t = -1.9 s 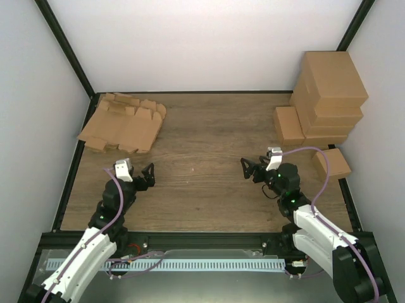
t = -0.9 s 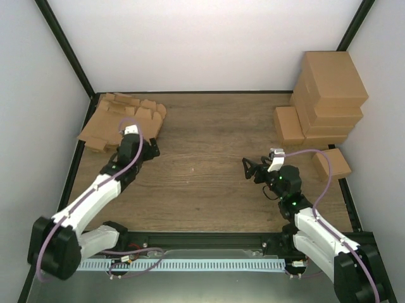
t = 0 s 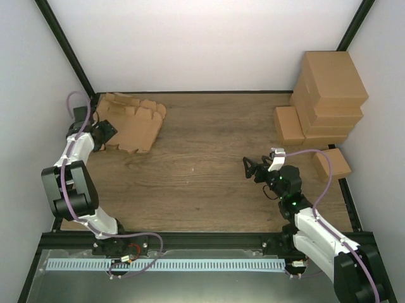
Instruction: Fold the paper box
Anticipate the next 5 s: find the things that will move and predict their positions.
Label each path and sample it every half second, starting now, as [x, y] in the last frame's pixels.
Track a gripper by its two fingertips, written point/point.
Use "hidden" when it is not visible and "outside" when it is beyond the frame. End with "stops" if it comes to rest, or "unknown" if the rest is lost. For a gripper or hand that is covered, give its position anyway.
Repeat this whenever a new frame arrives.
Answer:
flat cardboard box blank: [121, 127] [121, 127] [121, 127] [121, 127] [121, 126] [121, 122] [122, 118] [130, 119] [116, 65] [152, 107] [193, 133]
spare flat cardboard blanks: [121, 129] [121, 129] [121, 129] [121, 129] [121, 128] [121, 126] [125, 139] [133, 158] [121, 158] [118, 158] [116, 158]
robot's left gripper: [101, 140]/[112, 129] [106, 140]/[110, 130] [107, 150]/[109, 139] [108, 146]/[109, 139] [110, 145]/[111, 139] [110, 138]/[110, 138] [104, 117]/[104, 116] [126, 122]/[126, 122] [108, 71]/[108, 71] [136, 96]/[136, 95] [174, 129]/[175, 129]
robot's right gripper: [244, 158]/[263, 157] [244, 158]/[263, 158] [245, 158]/[264, 158] [245, 158]/[264, 158] [245, 158]/[264, 158] [245, 158]/[264, 158] [244, 159]/[263, 159] [241, 158]/[259, 158] [238, 151]/[256, 150] [240, 153]/[258, 153] [244, 154]/[264, 154]

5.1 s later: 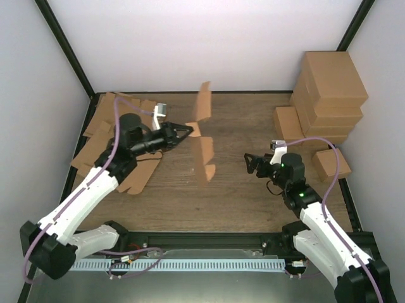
flat cardboard box blank: [202, 136] [234, 164] [259, 187] [259, 187] [259, 187] [259, 187] [259, 187] [259, 187] [256, 187] [239, 183] [222, 179]
spare flat cardboard blanks: [116, 158] [115, 158] [115, 158] [113, 157] [106, 154] stops
robot's left gripper: [192, 129]/[192, 129] [169, 152]/[183, 142] [161, 172]/[169, 170] [154, 174]/[154, 174] [170, 164]/[180, 162] [200, 167]/[212, 169] [199, 162]/[211, 165] [194, 162]/[206, 164] [191, 161]/[204, 163] [173, 150]/[187, 150] [178, 152]/[191, 151]
robot's right gripper: [245, 154]/[265, 155] [249, 156]/[270, 157] [243, 157]/[263, 158] [244, 158]/[265, 159] [246, 162]/[266, 169] [235, 165]/[250, 171] [231, 163]/[244, 168] [228, 161]/[236, 166] [228, 161]/[232, 163] [210, 167]/[210, 167] [194, 182]/[194, 181]

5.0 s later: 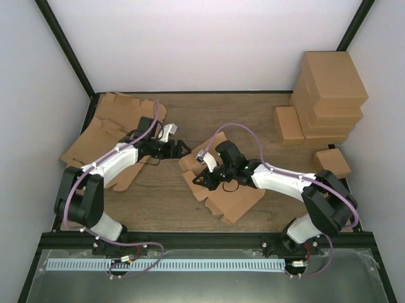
robot's left gripper: [177, 152]/[190, 151] [190, 159]/[193, 158] [192, 159]/[192, 159] [191, 160]/[191, 160] [193, 159]/[193, 159] [194, 163]/[194, 163] [197, 164]/[197, 164] [198, 157]/[198, 157] [204, 157]/[205, 157] [202, 152]/[202, 152] [189, 163]/[190, 163]
robot's right gripper: [194, 181]/[194, 181] [193, 183]/[193, 182] [182, 197]/[184, 193] [192, 180]/[197, 173] [221, 162]/[229, 160] [232, 149]/[241, 149] [235, 153]/[245, 153] [225, 162]/[234, 159] [208, 178]/[208, 178] [194, 195]/[194, 195] [189, 192]/[189, 192]

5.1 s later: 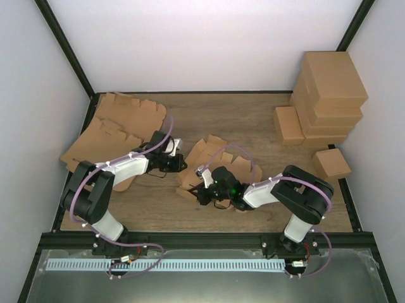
robot's left gripper: [186, 166]/[186, 166] [186, 166]/[186, 166] [187, 167]/[187, 167] [191, 156]/[191, 156] [197, 155]/[197, 156] [201, 160]/[201, 160] [204, 165]/[205, 165] [204, 165]/[207, 170] [206, 159]/[218, 172] [194, 151]/[209, 156] [200, 160]/[212, 164]
robot's right gripper: [188, 192]/[188, 192] [180, 203]/[180, 203] [186, 195]/[186, 195] [223, 168]/[224, 168] [228, 168]/[232, 168] [229, 149]/[237, 155] [220, 149]/[227, 157] [216, 151]/[218, 153] [216, 155]/[216, 155] [215, 155]/[215, 155] [215, 158]/[215, 158]

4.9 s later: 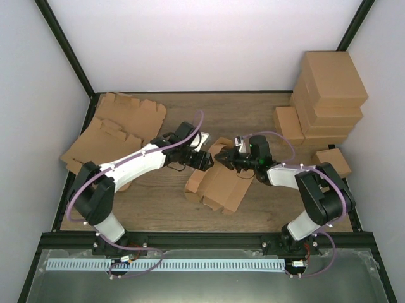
flat cardboard box blank: [220, 177] [220, 177] [219, 177] [218, 178] [217, 179] [216, 182] [217, 187] [217, 191] stops
robot's left gripper: [200, 160]/[212, 164] [198, 160]/[210, 164] [200, 164]/[211, 168] [201, 167]/[210, 171] [200, 165]/[208, 170] [199, 167]/[207, 173] [201, 169]/[208, 176] [204, 174]/[211, 182] [202, 176]/[209, 183] stops
robot's right gripper: [215, 157]/[215, 157] [215, 159]/[215, 159] [215, 160]/[215, 160] [214, 159]/[215, 160] [219, 156]/[223, 158] [225, 145]/[225, 145] [225, 151]/[225, 151] [225, 161]/[225, 161] [224, 163]/[224, 163] [224, 165]/[224, 165] [229, 167]/[230, 167]

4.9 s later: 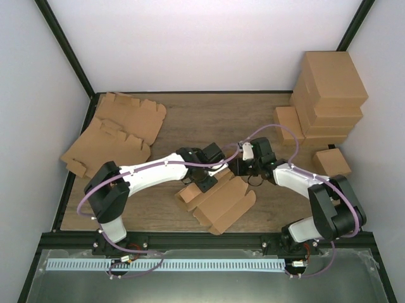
flat cardboard box blank: [217, 194] [218, 194] [219, 194] [219, 193] [220, 193] [220, 193] [220, 193] [221, 193] [221, 193] [223, 191] [225, 191]
robot's right gripper: [228, 167]/[229, 167] [232, 169]/[233, 169] [233, 167]/[234, 167] [236, 170]/[237, 170] [229, 171]/[229, 171] [234, 163]/[235, 163] [242, 159]/[253, 159] [243, 163]/[243, 163] [239, 164]/[239, 164] [235, 162]/[235, 162] [236, 165]/[236, 165]

